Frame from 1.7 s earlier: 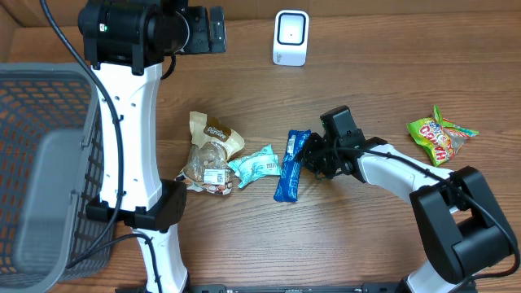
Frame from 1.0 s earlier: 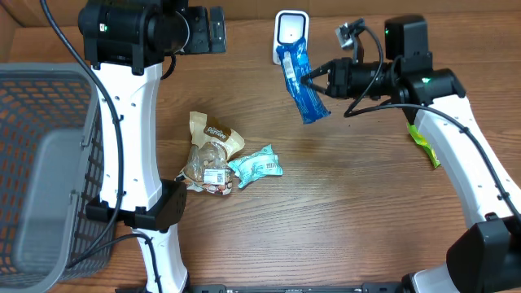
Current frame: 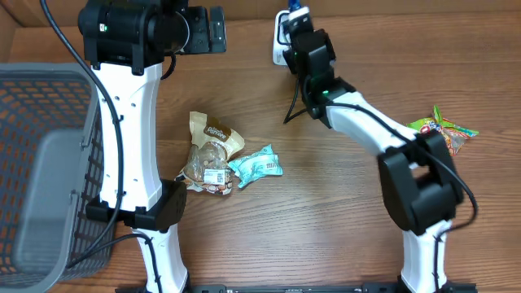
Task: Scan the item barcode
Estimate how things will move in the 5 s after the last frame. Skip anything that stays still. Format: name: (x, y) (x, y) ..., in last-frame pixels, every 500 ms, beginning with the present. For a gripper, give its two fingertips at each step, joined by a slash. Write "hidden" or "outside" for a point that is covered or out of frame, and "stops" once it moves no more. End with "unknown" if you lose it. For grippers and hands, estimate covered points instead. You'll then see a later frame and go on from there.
blue snack packet: (296, 11) (304, 21) (311, 31) (312, 40) (304, 47) (359, 78) (430, 115) (486, 145) stops
robot's right gripper: (306, 31)/(306, 31) (310, 34)/(310, 34) (314, 33)/(314, 32) (314, 31)/(314, 31) (311, 43)/(311, 43) (369, 64)/(369, 64) (476, 104)/(476, 104) (458, 103)/(465, 126) (309, 115)/(325, 121) (261, 172)/(272, 175) (278, 142)/(288, 147)

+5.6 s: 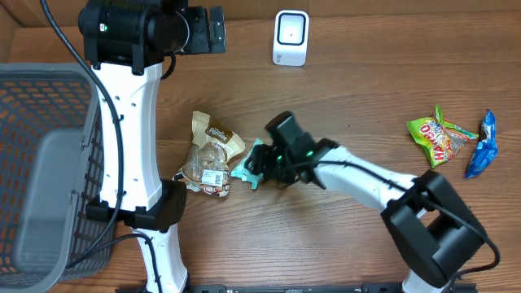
teal snack packet: (255, 163) (255, 164) (277, 156) (277, 156) (288, 150) (321, 129) (321, 129) (322, 123) (314, 138) stops
robot's right gripper: (247, 165)/(264, 170) (256, 169)/(260, 170) (289, 147)/(311, 137) (281, 163)/(299, 170) (291, 164)/(294, 165) (330, 130)/(342, 127) (323, 131)/(346, 152) (322, 138)/(324, 140) (319, 152)/(329, 150) (321, 130)/(344, 136) (321, 136)/(331, 138)

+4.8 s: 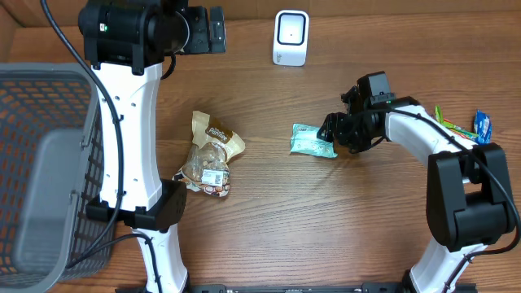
teal snack packet: (313, 141) (316, 137) (322, 122) (331, 101) (329, 80) (320, 41) (312, 30) (307, 20) (307, 15) (309, 16) (310, 17)
robot's right gripper: (319, 135)/(338, 140) (326, 139)/(328, 139) (330, 110)/(331, 110) (347, 94)/(347, 94) (346, 89)/(346, 89) (323, 34)/(323, 34) (310, 29)/(310, 29) (312, 17)/(312, 17) (304, 16)/(304, 16) (310, 21)/(310, 21) (310, 21)/(310, 21)

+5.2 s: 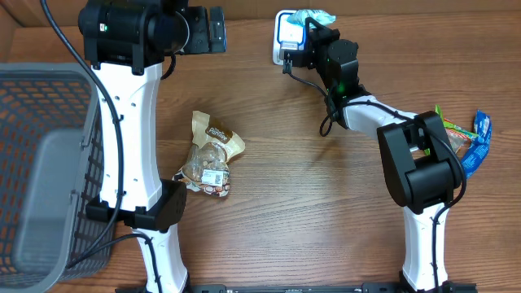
teal snack packet: (311, 18) (293, 42) (293, 110) (387, 125) (427, 156) (420, 174) (417, 181) stops
beige and clear snack bag: (209, 156) (209, 156) (209, 156) (209, 156) (209, 156) (209, 156) (209, 156) (218, 157) (240, 159) (246, 166) (239, 166)
robot's right gripper: (309, 21)/(309, 21) (294, 44)/(294, 44) (303, 111)/(303, 111) (422, 116)/(422, 116) (447, 132)/(460, 144) (369, 96)/(389, 105) (231, 129)/(254, 118) (226, 140)/(235, 135) (268, 154)/(268, 154) (257, 138)/(287, 138) (238, 161)/(268, 158)

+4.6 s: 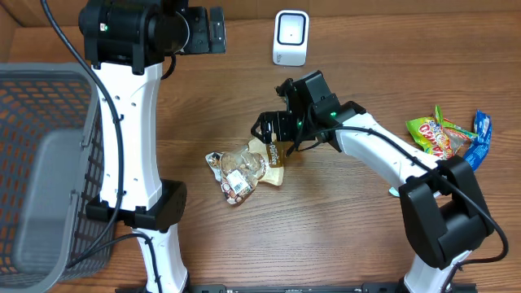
beige and clear snack bag: (247, 168) (238, 165) (236, 161) (264, 139) (303, 97) (332, 70) (327, 47) (309, 2) (294, 4) (282, 7) (286, 2)
robot's right gripper: (253, 131)/(282, 129) (237, 163)/(265, 161) (249, 162)/(249, 162) (283, 141)/(283, 141) (337, 90)/(337, 90) (345, 77)/(345, 77) (343, 39)/(343, 39) (329, 3)/(329, 3) (311, 8)/(311, 8) (302, 11)/(302, 11) outside

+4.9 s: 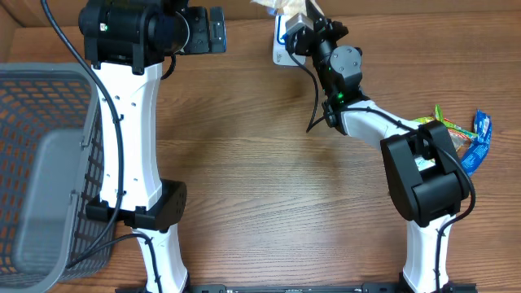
beige and clear snack bag: (287, 2) (282, 2) (282, 5) (282, 4) (273, 34) (359, 77) (457, 120) (471, 161) (481, 194) (478, 195) (477, 195)
robot's right gripper: (309, 3)/(309, 3) (303, 0)/outside (304, 3)/(305, 3) (303, 2)/(303, 2) (285, 27)/(285, 27) (354, 81)/(354, 81) (494, 132)/(495, 133) (465, 104)/(502, 135) (452, 121)/(495, 141) (457, 131)/(514, 142) (404, 137)/(457, 129)

